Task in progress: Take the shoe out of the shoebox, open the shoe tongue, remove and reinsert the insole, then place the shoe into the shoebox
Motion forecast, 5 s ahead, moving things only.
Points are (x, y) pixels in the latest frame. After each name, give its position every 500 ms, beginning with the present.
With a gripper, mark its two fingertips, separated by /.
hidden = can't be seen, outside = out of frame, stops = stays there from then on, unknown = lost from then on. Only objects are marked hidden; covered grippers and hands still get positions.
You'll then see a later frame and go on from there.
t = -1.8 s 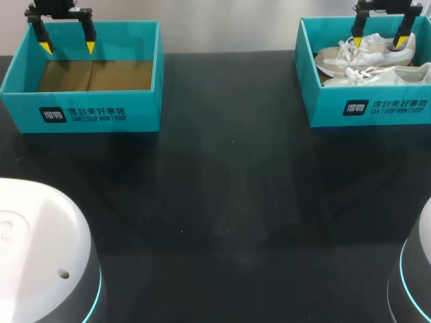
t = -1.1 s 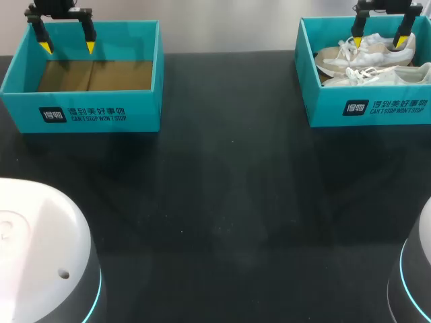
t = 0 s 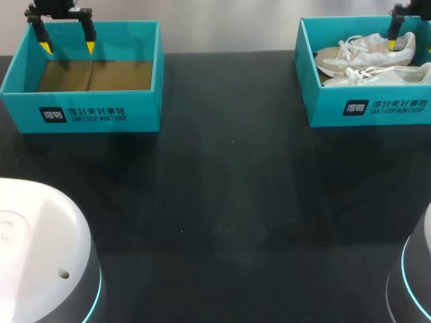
white sneaker: (378, 83) (378, 83) (378, 83) (378, 83) (378, 83) (378, 83) (378, 83) (378, 83) (379, 78) (382, 63) (387, 41)
robot's right gripper: (390, 54)/(425, 54) (407, 60)/outside (410, 72)/outside (412, 80)/outside (414, 85)/outside (410, 92)/outside (410, 97)/outside (419, 96)/(428, 96) (424, 89)/(430, 89) outside outside

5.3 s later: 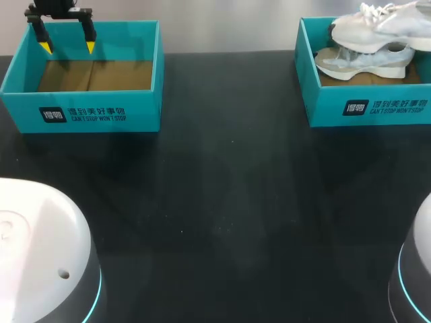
white sneaker: (391, 27) (387, 20) (375, 37) (366, 52) (339, 93) (322, 118) (301, 134) (263, 174) (252, 183) (233, 209) (228, 211)
robot's right gripper: outside outside outside (426, 62)/outside (403, 107)/(410, 108) (394, 121)/(401, 122) (370, 143)/(378, 144) (338, 178)/(345, 179) (321, 190)/(328, 191) (305, 209)/(312, 210) (296, 212)/(303, 213)

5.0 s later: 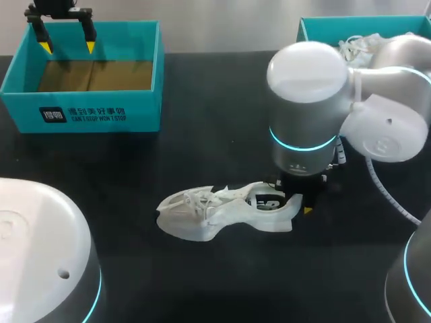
white sneaker: (228, 211) (223, 215) (218, 219) (213, 223) (216, 222) (219, 222) stops
robot's right gripper: (296, 212)/(303, 213) (288, 217)/(294, 218) (276, 221)/(282, 222) (276, 220)/(282, 220) (282, 220)/(288, 220) (274, 219)/(298, 218) (263, 205)/(302, 206) (267, 191)/(310, 197) (278, 191)/(320, 186) (294, 193)/(326, 180) (334, 199)/(344, 180)

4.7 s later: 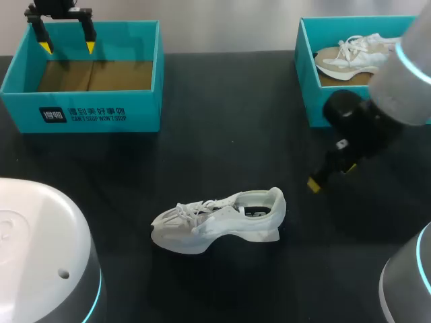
robot's right gripper: (313, 192)/(339, 175) (345, 202)/(343, 182) (356, 203)/(348, 181) (355, 209)/(350, 185) (353, 227)/(350, 196) (351, 231)/(349, 200) (350, 236)/(349, 204) (335, 235)/(332, 202) (312, 231)/(310, 199) (308, 231)/(307, 199) (290, 233)/(292, 202)

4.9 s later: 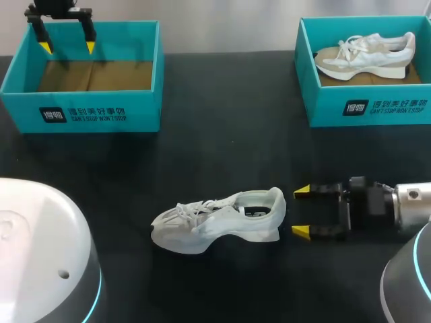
robot's left gripper: (55, 56)/(90, 56) (55, 56)/(90, 56) (55, 56)/(90, 56) (55, 56)/(90, 56) (55, 56)/(90, 56) (55, 56)/(90, 56) (55, 56)/(90, 56) (55, 56)/(90, 56) (55, 56)/(90, 56) (55, 57)/(90, 56) (85, 77)/(122, 77)
robot's right gripper: (293, 232)/(294, 201) (281, 234)/(282, 203) (271, 236)/(271, 205) (264, 236)/(264, 204) (259, 237)/(257, 206) (255, 237)/(254, 206) (254, 236)/(252, 207) (258, 235)/(258, 206) stops

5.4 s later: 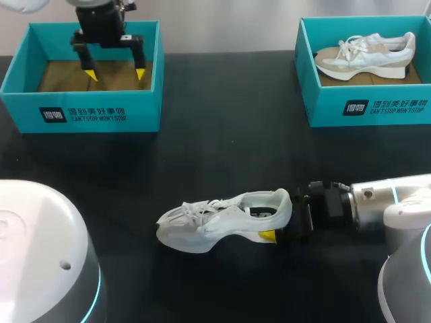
robot's left gripper: (100, 82)/(138, 81) (100, 83)/(137, 82) (139, 121)/(178, 122) (153, 131)/(193, 132) (162, 151)/(203, 149) (192, 173)/(234, 172) (200, 193)/(242, 192) (212, 203)/(251, 203) (219, 211)/(257, 213) (216, 217)/(252, 222) (209, 217)/(244, 225)

